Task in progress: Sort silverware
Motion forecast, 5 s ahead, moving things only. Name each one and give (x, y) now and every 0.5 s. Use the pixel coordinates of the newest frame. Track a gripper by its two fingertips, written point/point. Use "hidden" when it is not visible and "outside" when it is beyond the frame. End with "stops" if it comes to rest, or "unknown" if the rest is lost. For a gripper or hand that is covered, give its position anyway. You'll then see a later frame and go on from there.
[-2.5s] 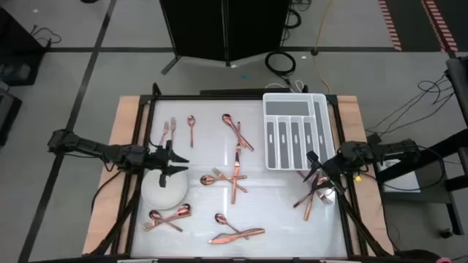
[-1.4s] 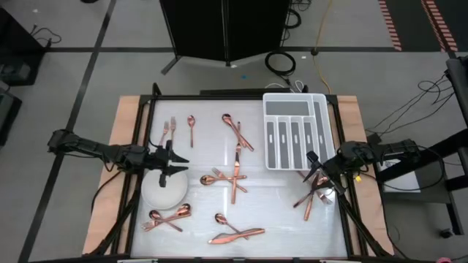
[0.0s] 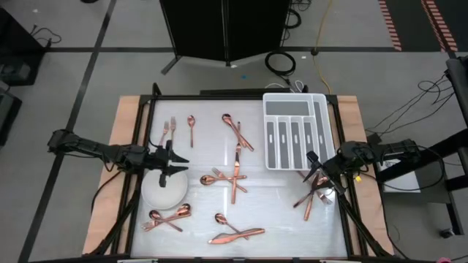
robot's left gripper: (189, 163)/(188, 169) (189, 163)/(188, 169) (189, 163)/(188, 169) (189, 163)/(188, 169) (189, 163)/(188, 169) (189, 163)/(188, 169) (189, 162)/(188, 168) (187, 154)/(186, 160) (187, 146)/(187, 151) (190, 142)/(191, 148) (192, 143)/(193, 150)
robot's right gripper: (310, 192)/(303, 183) (310, 192)/(303, 183) (310, 192)/(303, 183) (310, 192)/(303, 183) (310, 192)/(303, 183) (310, 192)/(303, 183) (304, 184)/(299, 175) (300, 159)/(299, 149) (301, 141)/(302, 134) (284, 144)/(286, 138) (243, 166)/(247, 162)

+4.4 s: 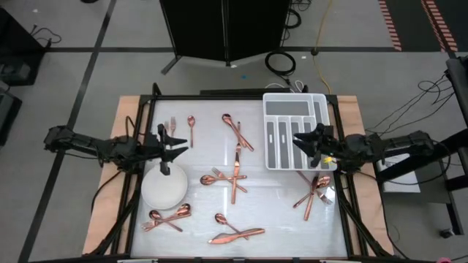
copper knife: (235, 178) (235, 178) (234, 178) (231, 178) (232, 179) (232, 179) (232, 179) (230, 177) (226, 172) hidden hidden
robot's right gripper: (290, 141)/(292, 136) (249, 161)/(253, 157) (235, 179)/(241, 175) (232, 181)/(238, 178) (228, 183)/(233, 179) (228, 184)/(233, 180) (228, 186)/(233, 183) (232, 183)/(234, 182) (230, 178)/(231, 177) (272, 151)/(273, 150) (308, 137)/(309, 136)

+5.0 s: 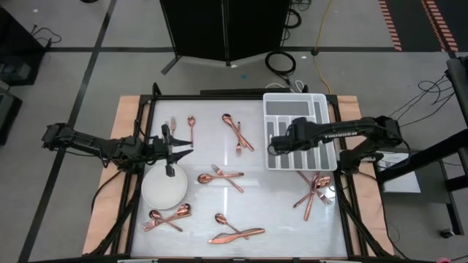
robot's left gripper: (192, 143)/(193, 150) (193, 143)/(193, 150) (193, 144)/(194, 151) (193, 144)/(194, 151) (193, 144)/(194, 151) (193, 144)/(194, 151) (192, 142)/(193, 149) (192, 143)/(193, 150) (191, 141)/(192, 148) (188, 138)/(190, 145) (188, 134)/(189, 141)
robot's right gripper: (308, 137)/(309, 136) (312, 143)/(312, 143) (310, 149)/(311, 149) (309, 150)/(312, 149) (311, 149)/(315, 149) (298, 148)/(303, 147) (284, 168)/(288, 167) (283, 183)/(287, 181) (281, 184)/(285, 182) (281, 192)/(285, 191) (299, 201)/(304, 200)

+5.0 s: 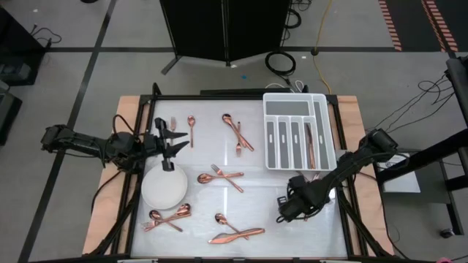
copper knife: (311, 145) (311, 145) (311, 145) (311, 145) (311, 145) (311, 145) (295, 145) stops
copper knife: (312, 197) (312, 197) (312, 197) (312, 197) (312, 197) (312, 197) (311, 196) (310, 192) (304, 171) (298, 151) (295, 139)
white cutlery tray: (298, 131) (298, 131) (298, 131) (298, 131) (298, 131) (298, 131) (282, 131) stops
robot's right gripper: (299, 201)/(304, 200) (308, 201)/(312, 201) (309, 200)/(313, 199) (310, 201)/(314, 200) (309, 202)/(316, 201) (310, 202)/(313, 202) (314, 200)/(315, 199) (311, 198)/(312, 198) (307, 167)/(309, 167) (298, 146)/(299, 146) (293, 145)/(294, 145)

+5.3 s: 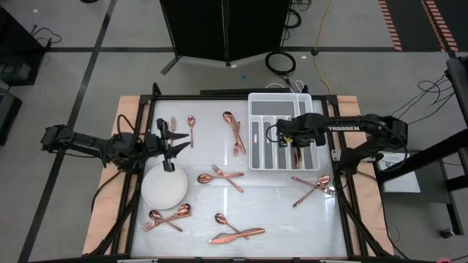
robot's right gripper: (297, 144)/(298, 144) (296, 144)/(297, 144) (292, 142)/(299, 141) (273, 147)/(279, 146) (244, 182)/(246, 176) (248, 246)/(246, 237) (251, 241)/(250, 233) (255, 241)/(253, 233) (254, 240)/(253, 232) (251, 235)/(250, 226) (247, 237)/(246, 229)

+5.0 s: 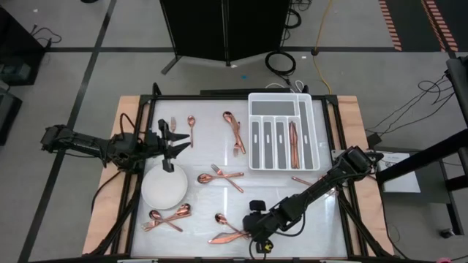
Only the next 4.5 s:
copper knife: (237, 236) (237, 236) (237, 238) (237, 238) (237, 237) (238, 236) (253, 195) (280, 152) (295, 144) (294, 143)
robot's right gripper: (247, 237)/(246, 229) (249, 241)/(247, 232) (249, 240)/(248, 232) (250, 234)/(249, 228) (253, 235)/(252, 232) (250, 233)/(250, 231) (252, 198)/(253, 196) (296, 150)/(298, 149) (297, 148)/(299, 148) (293, 150)/(296, 149)

